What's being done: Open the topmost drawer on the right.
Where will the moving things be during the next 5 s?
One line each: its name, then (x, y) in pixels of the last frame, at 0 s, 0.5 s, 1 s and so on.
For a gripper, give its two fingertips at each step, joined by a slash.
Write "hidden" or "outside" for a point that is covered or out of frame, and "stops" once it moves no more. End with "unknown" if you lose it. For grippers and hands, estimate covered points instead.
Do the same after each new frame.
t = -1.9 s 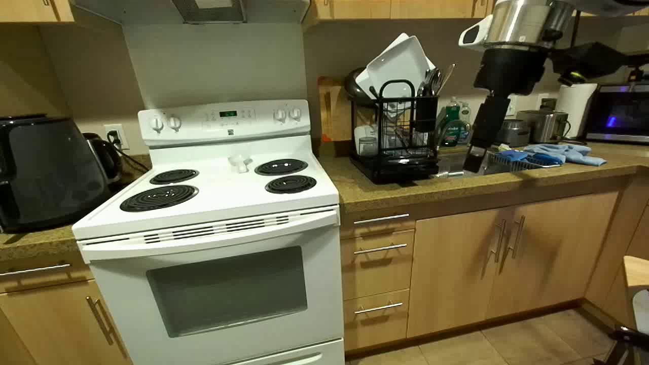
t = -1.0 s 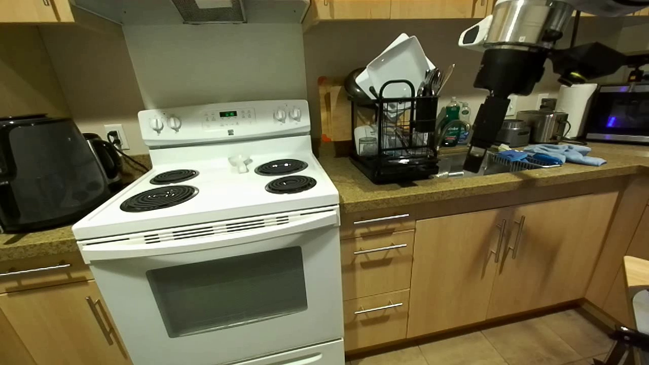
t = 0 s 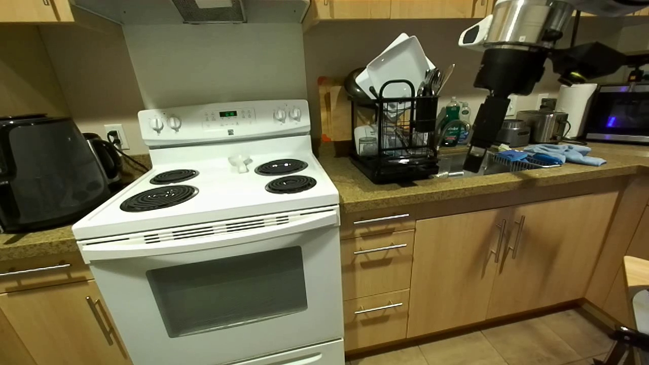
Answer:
gripper: (473, 160)/(470, 171) (473, 160)/(470, 171) (476, 173)/(473, 188) (471, 184)/(467, 205) (431, 182)/(431, 206) (409, 193)/(416, 219) (401, 193)/(410, 220) (396, 198)/(404, 224) (397, 202)/(400, 227) (391, 201)/(394, 226) (381, 210)/(386, 234)

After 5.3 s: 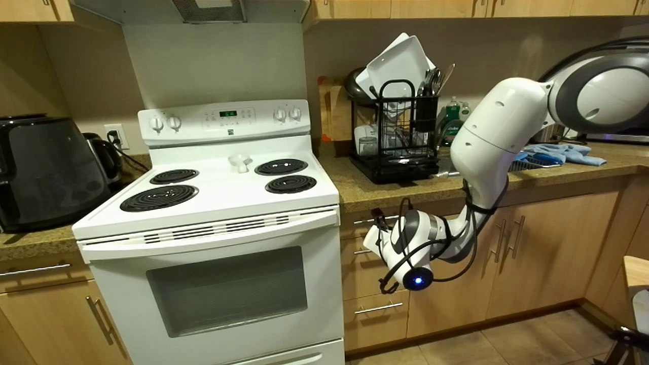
wooden drawer with metal handle: (377, 218) (377, 218) (377, 218) (377, 218) (377, 218) (377, 218) (377, 218) (381, 222) (387, 229) (392, 234) (396, 239)
gripper: (374, 212)/(380, 234) (374, 213)/(377, 234) (375, 216)/(375, 237) (374, 209)/(372, 231) (375, 210)/(373, 227) (375, 214)/(374, 221) (375, 214)/(374, 218) (378, 219)/(378, 222) (385, 229)/(384, 235) (393, 246)/(392, 266) (389, 247)/(393, 280)

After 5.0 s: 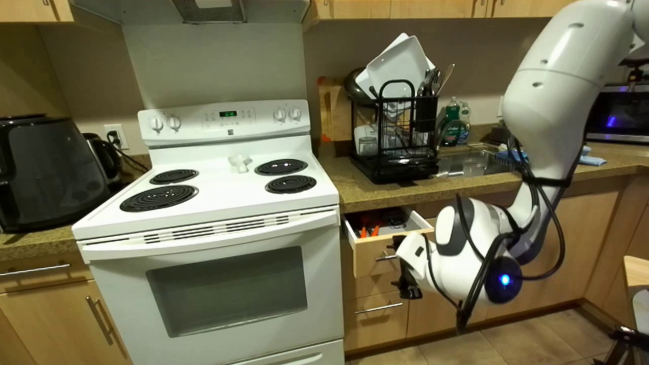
wooden drawer with metal handle: (396, 239) (396, 239) (396, 239) (396, 239) (396, 239) (396, 239) (396, 239) (396, 239) (397, 242) (400, 247) (404, 252)
gripper: (389, 247)/(393, 280) (388, 223)/(392, 256) (397, 206)/(397, 231) (386, 193)/(385, 212) (397, 198)/(401, 216) (408, 211)/(415, 228) (410, 227)/(421, 243) (409, 232)/(424, 247) (410, 241)/(427, 255) (408, 262)/(430, 278) (384, 229)/(399, 251)

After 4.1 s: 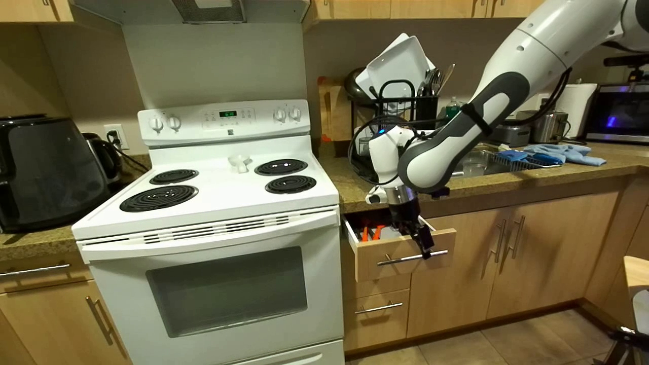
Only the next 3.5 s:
wooden drawer with metal handle: (398, 242) (401, 247) (404, 252) stops
gripper: (409, 243)/(427, 257) (406, 263)/(428, 279) (382, 222)/(395, 244) (380, 196)/(391, 220) (399, 192)/(407, 219) (435, 192)/(432, 221) (501, 215)/(490, 249) (554, 248)/(533, 285)

